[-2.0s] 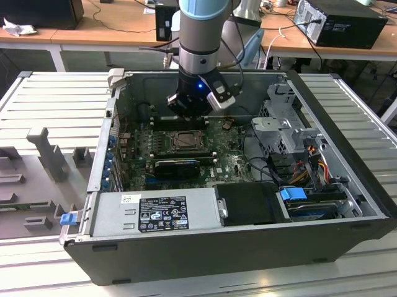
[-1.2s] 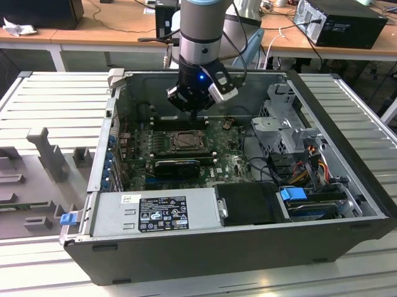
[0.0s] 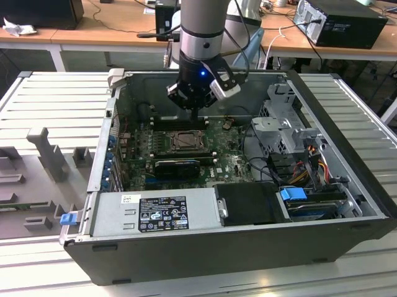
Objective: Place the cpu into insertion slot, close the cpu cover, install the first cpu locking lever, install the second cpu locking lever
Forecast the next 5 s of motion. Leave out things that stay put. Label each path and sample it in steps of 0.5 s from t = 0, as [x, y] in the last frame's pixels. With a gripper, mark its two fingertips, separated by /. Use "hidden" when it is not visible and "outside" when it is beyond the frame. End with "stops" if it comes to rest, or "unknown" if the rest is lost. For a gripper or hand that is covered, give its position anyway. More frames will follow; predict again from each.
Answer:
gripper: [193, 119]/[193, 119] [194, 123]/[194, 123] [195, 129]/[195, 130] [195, 136]/[195, 136] [195, 138]/[195, 138] [192, 142]/[191, 142] [186, 144]/[186, 144] [183, 146]/[183, 146] [178, 147]/[178, 147] [175, 148]/[175, 148] [175, 150]/[175, 150]

